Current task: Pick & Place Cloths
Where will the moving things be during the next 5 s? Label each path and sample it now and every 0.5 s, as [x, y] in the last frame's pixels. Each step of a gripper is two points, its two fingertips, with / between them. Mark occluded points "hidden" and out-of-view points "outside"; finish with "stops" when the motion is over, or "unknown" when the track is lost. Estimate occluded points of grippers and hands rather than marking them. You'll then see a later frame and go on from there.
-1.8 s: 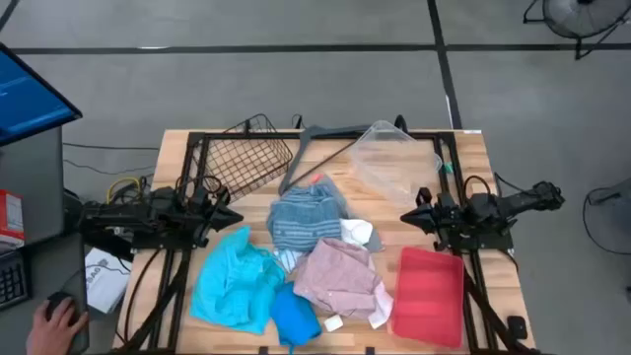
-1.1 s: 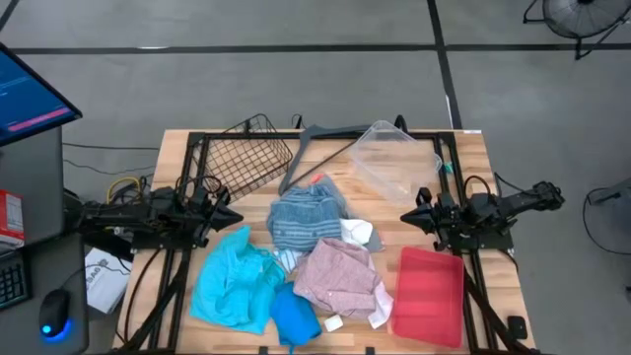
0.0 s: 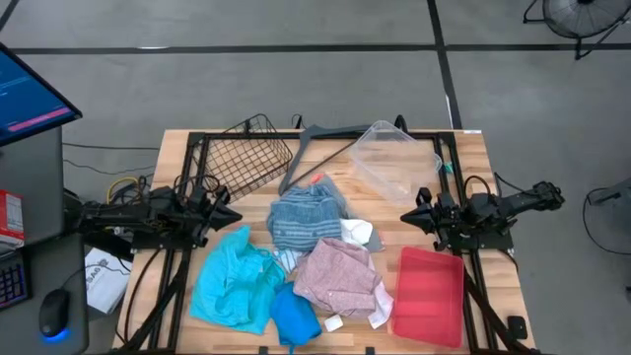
robot's left gripper: [242, 217]/[242, 217] [241, 216]/[241, 216] [241, 216]/[241, 216] [241, 216]/[240, 216] [241, 216]/[240, 216] [236, 212]/[236, 212] [220, 202]/[220, 202] stops
robot's right gripper: [400, 218]/[400, 217] [400, 218]/[400, 217] [400, 218]/[400, 217] [400, 218]/[400, 217] [409, 205]/[409, 205] [437, 176]/[435, 175] [403, 197]/[401, 186] [365, 250]/[368, 232] [355, 269]/[359, 253] [352, 280]/[357, 261] [355, 268]/[356, 267]

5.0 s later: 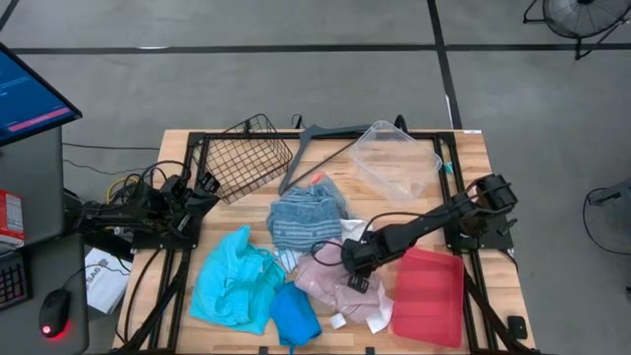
pink shirt: [339, 281] [336, 279] [332, 276] [330, 277] [330, 277] [330, 277] [330, 277] [330, 277] [330, 276] [330, 271] [330, 265]
robot's left gripper: [219, 198]/[219, 198] [219, 198]/[219, 198] [214, 195]/[213, 195] [211, 187]/[211, 187] [283, 249]/[271, 260] [289, 276]/[272, 293] [311, 299]/[297, 317] [325, 300]/[314, 319] [326, 284]/[317, 306] [321, 287]/[310, 308] [320, 273]/[314, 291]
robot's right gripper: [355, 268]/[356, 267] [348, 247]/[348, 246] [344, 258]/[344, 257] [342, 260]/[342, 259] [341, 261]/[342, 258] [341, 268]/[344, 255] [334, 258]/[336, 241] [351, 245]/[350, 227] stops

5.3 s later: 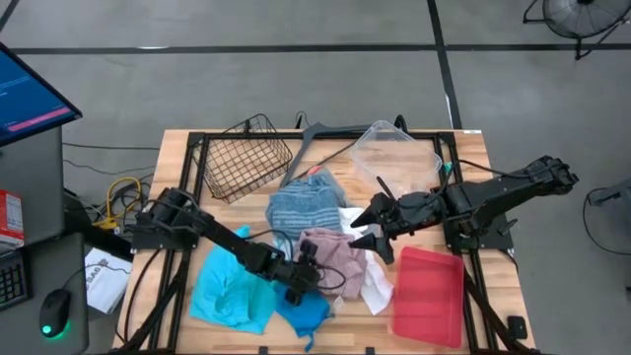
pink shirt: [330, 262] [324, 233] [318, 203] [299, 166] [242, 116] [237, 136] [246, 154] [253, 165] [258, 169] stops
black wire basket: [244, 160] [244, 160] [244, 160] [244, 160] [244, 160] [244, 160] [244, 161] [251, 165] [255, 168] stops
robot's left gripper: [318, 268]/[316, 275] [322, 259]/[322, 262] [315, 219]/[315, 223] [288, 170]/[289, 174] [234, 129]/[237, 132] [238, 149]/[240, 152] [248, 165]/[250, 167] [251, 170]/[256, 178] [254, 174]/[260, 184] [253, 170]/[261, 183] [257, 161]/[264, 174]
robot's right gripper: [349, 244]/[351, 226] [348, 243]/[349, 224] [351, 248]/[351, 229] [359, 256]/[362, 236] [355, 246]/[360, 227] stops

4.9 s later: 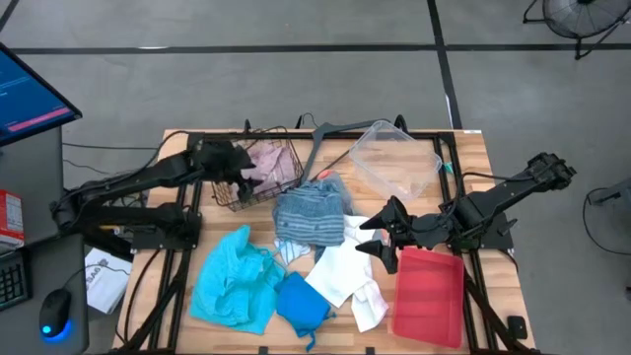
robot's left gripper: [256, 167]/[263, 181] [259, 164]/[259, 164] [264, 178]/[264, 178] [251, 170]/[251, 170] [244, 156]/[245, 157] [255, 159]/[257, 174] [287, 202]/[285, 227] [310, 224]/[305, 248] [316, 223]/[312, 246] [312, 215]/[310, 237] [310, 221]/[309, 227]

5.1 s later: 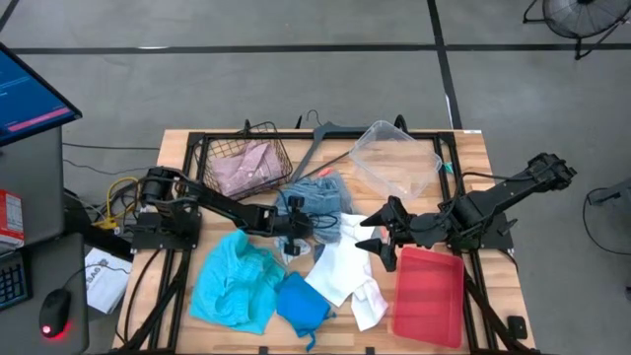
striped denim shorts: [311, 210] [318, 199] [274, 165] [241, 112] [243, 86] [256, 82] [271, 81] [266, 94] [246, 125] [241, 153] [244, 162]
robot's left gripper: [310, 223]/[310, 225] [317, 205]/[318, 207] [269, 138]/[270, 139] [239, 78]/[241, 79] [256, 66]/[258, 67] [263, 54]/[264, 55] [278, 55]/[279, 57] [275, 67]/[276, 69] [238, 103]/[240, 104] [243, 134]/[244, 135] [254, 148]/[255, 149]

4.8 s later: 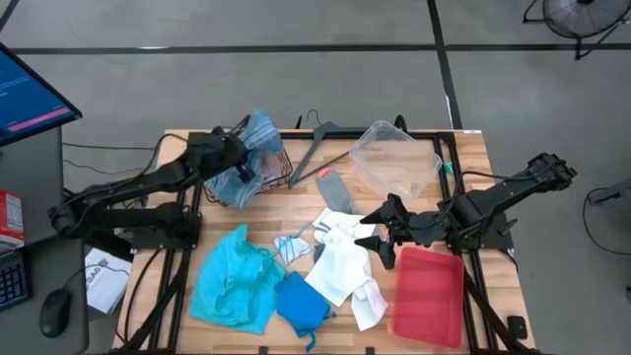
robot's left gripper: [252, 143]/[253, 144] [255, 156]/[256, 157] [251, 144]/[256, 150] [243, 149]/[251, 158] [255, 185]/[255, 186] [253, 230]/[253, 230] [246, 204]/[246, 204] [237, 171]/[237, 171] [241, 171]/[241, 171] [239, 177]/[239, 177] [241, 170]/[242, 170]

